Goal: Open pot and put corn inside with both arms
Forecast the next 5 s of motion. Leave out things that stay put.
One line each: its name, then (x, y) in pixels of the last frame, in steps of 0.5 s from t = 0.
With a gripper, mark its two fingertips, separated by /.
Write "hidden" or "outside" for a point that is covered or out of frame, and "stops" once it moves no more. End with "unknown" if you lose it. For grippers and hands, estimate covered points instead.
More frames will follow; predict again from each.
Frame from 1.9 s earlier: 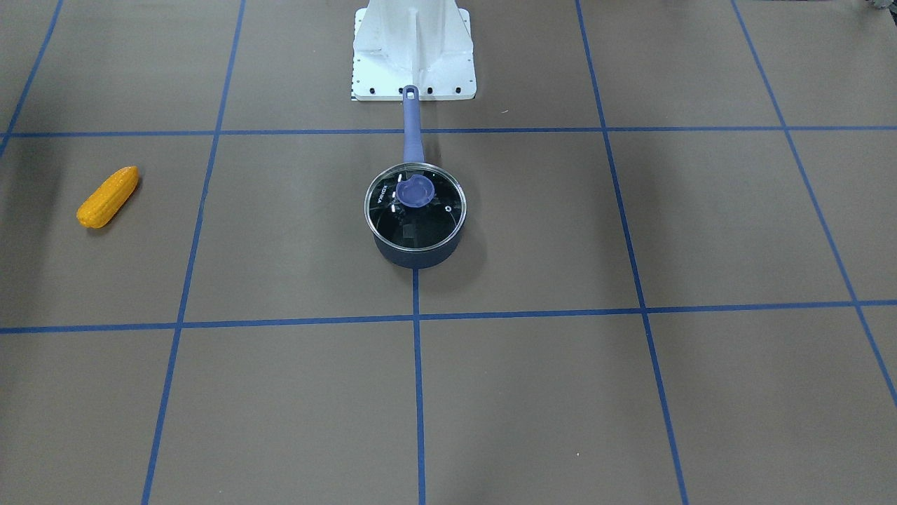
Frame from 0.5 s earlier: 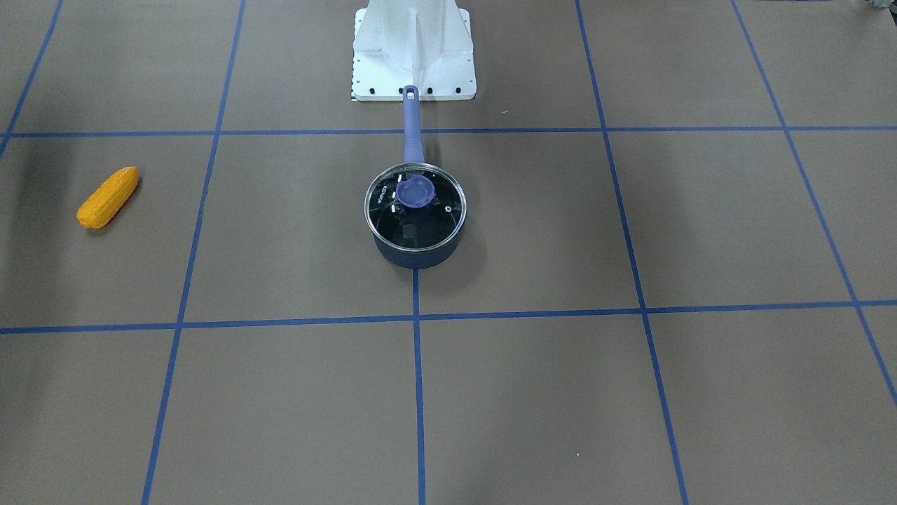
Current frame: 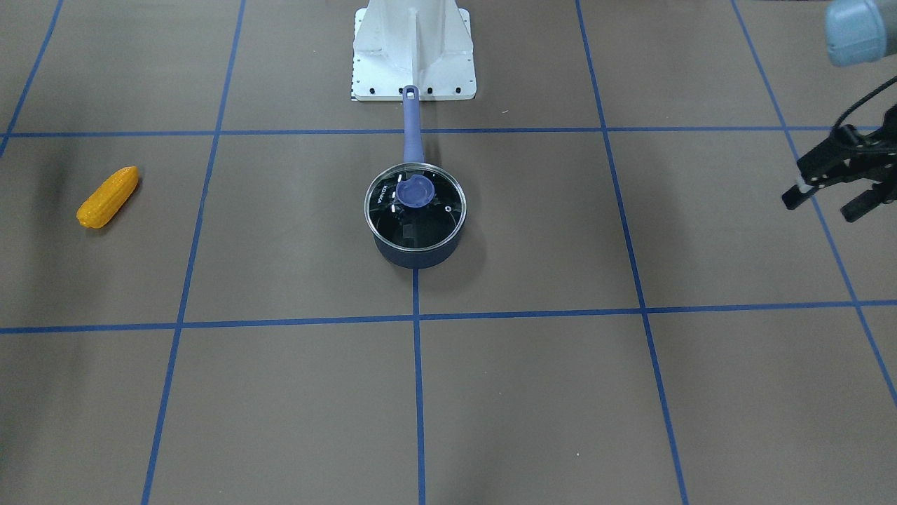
robot's left gripper: (839, 217)/(783, 205) (675, 207)/(618, 200) (570, 194)/(514, 189) (505, 181)/(447, 177) (460, 185)/(403, 182) (449, 191)/(394, 188) (446, 195)/(393, 194) (447, 198)/(395, 197) stops
robot's right gripper: outside (21, 215)/outside (72, 204)/(27, 199) (102, 201)/(57, 195) (111, 198)/(67, 192) (112, 201)/(68, 194) (117, 203)/(74, 195) (123, 205)/(80, 196) (125, 206)/(85, 198) (135, 210)/(106, 204) (136, 210)/(117, 206)

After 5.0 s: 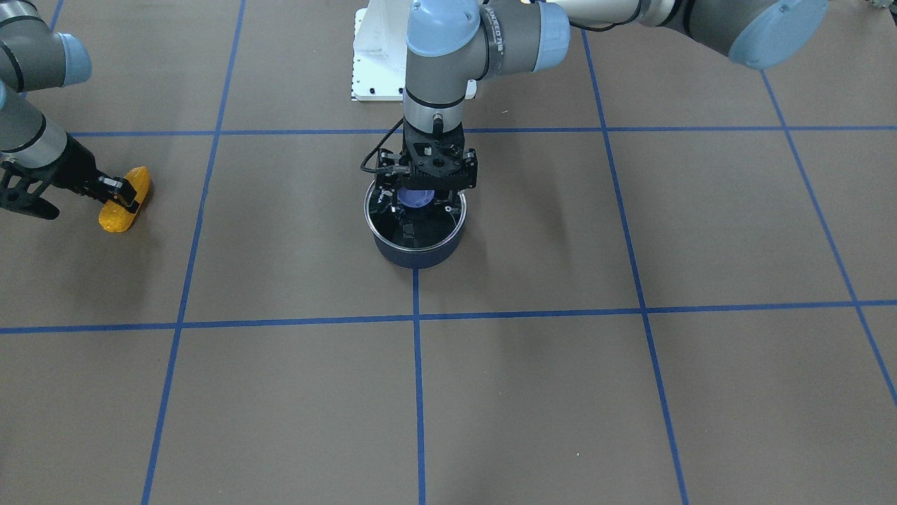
yellow corn cob: (125, 199) (115, 202) (109, 206) (134, 212) (160, 219) (228, 214) (337, 192) (379, 180) (398, 191) (404, 201) (407, 213)
glass lid with blue knob: (415, 205) (415, 205) (417, 205) (438, 204) (458, 204) (515, 208) (621, 219) (699, 220) (731, 212) (739, 209) (737, 219)
robot's left gripper: (448, 202)/(396, 202) (440, 196)/(391, 195) (433, 198)/(397, 197) (433, 195)/(397, 193) (484, 193)/(446, 187) (564, 203)/(526, 195) (639, 213)/(602, 204) (725, 217)/(689, 206) (757, 210)/(723, 198) (762, 206)/(729, 194) (762, 214)/(729, 203)
robot's right gripper: (136, 210)/(117, 206) (124, 215)/(106, 210) (118, 216)/(100, 212) (124, 221)/(106, 217) (181, 236)/(162, 230) (292, 228)/(272, 221) (349, 206)/(328, 198) (390, 191)/(369, 184) (409, 200)/(388, 193) (415, 210)/(395, 203) (422, 214)/(401, 208)

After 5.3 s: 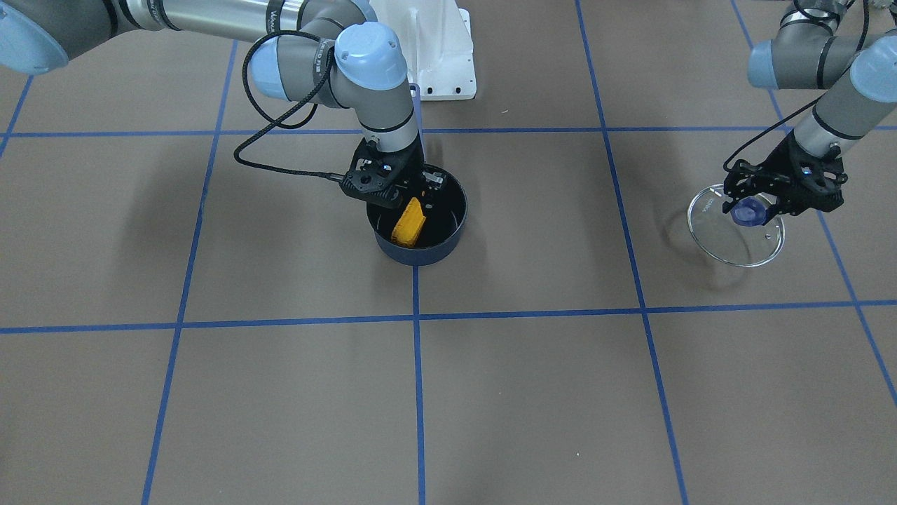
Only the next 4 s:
glass lid with blue knob: (736, 224) (733, 232) (729, 239) (724, 244) (718, 249) stops
robot's left gripper: (759, 221)/(726, 210) (756, 226)/(723, 215) (751, 238)/(718, 227) (750, 242)/(716, 231) (752, 243)/(715, 231) (766, 242)/(718, 226) (844, 250)/(788, 235) outside/(885, 225) outside
robot's right gripper: (424, 214)/(402, 208) (433, 225)/(386, 212) (422, 236)/(372, 222) (415, 236)/(363, 223) (402, 239)/(348, 227) (323, 252)/(268, 242) (130, 288)/(68, 283) outside outside

